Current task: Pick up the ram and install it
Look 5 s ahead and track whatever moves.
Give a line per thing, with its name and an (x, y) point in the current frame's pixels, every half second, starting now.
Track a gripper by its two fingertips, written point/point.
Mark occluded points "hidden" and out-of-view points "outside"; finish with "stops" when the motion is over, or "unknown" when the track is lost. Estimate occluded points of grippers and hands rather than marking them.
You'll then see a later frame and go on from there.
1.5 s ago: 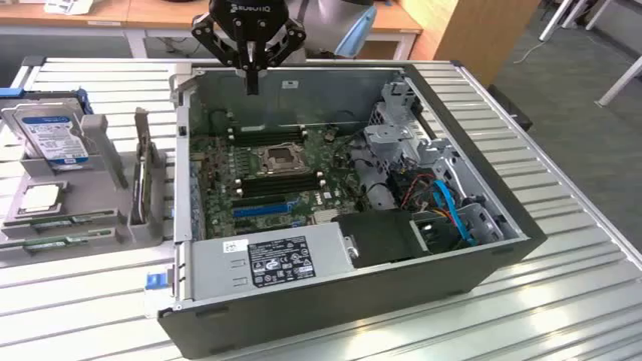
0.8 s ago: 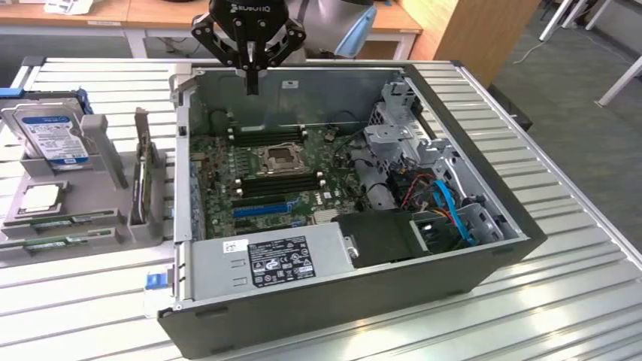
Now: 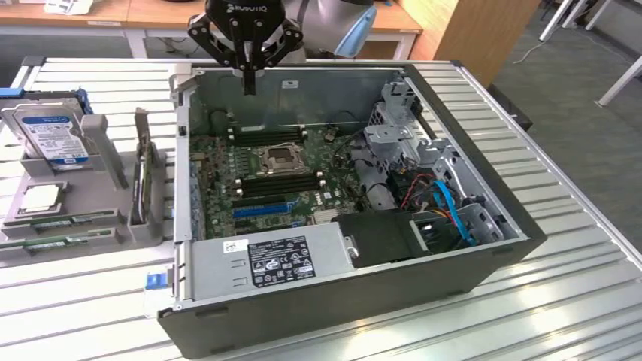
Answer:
black two-finger gripper: (247, 94)/(253, 94) (242, 95)/(249, 95) (238, 95)/(244, 95) (233, 95)/(240, 95) (228, 95)/(235, 95) (222, 96)/(229, 96) (215, 96)/(222, 96) (209, 96)/(216, 96) (204, 96)/(211, 96) (200, 96)/(207, 96) (195, 96)/(203, 96)

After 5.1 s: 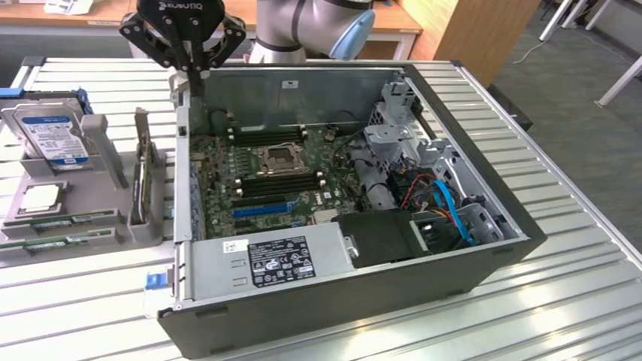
black two-finger gripper: (195, 96)/(202, 96) (189, 97)/(196, 97) (184, 97)/(191, 97) (178, 97)/(185, 97) (173, 97)/(180, 97) (166, 98)/(174, 98) (159, 98)/(167, 98) (152, 99)/(160, 99) (145, 99)/(153, 99) (139, 99)/(147, 99) (131, 100)/(139, 100)

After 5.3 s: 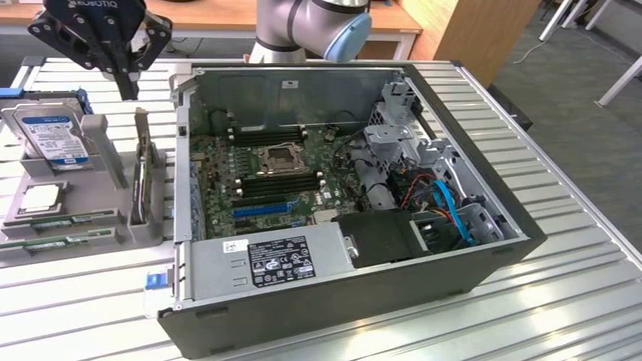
black two-finger gripper: (125, 100)/(133, 100) (118, 100)/(127, 100) (111, 101)/(119, 101) (104, 101)/(112, 101) (95, 101)/(103, 101) (85, 102)/(93, 102) (74, 102)/(83, 102) (65, 103)/(74, 103) (55, 103)/(64, 103) (44, 104)/(53, 104) (31, 105)/(40, 105)

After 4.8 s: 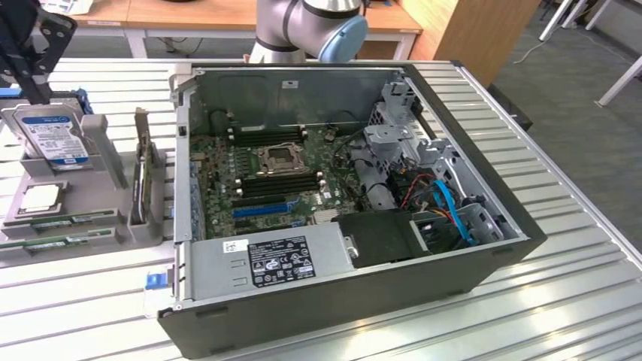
black two-finger gripper: (36, 104)/(45, 104) (23, 105)/(32, 105) (10, 105)/(19, 105) (3, 106)/(9, 105) (0, 106)/(4, 105) (0, 106)/(2, 105) (0, 106)/(2, 105) (0, 107)/(1, 106) (0, 107)/(1, 106) outside outside

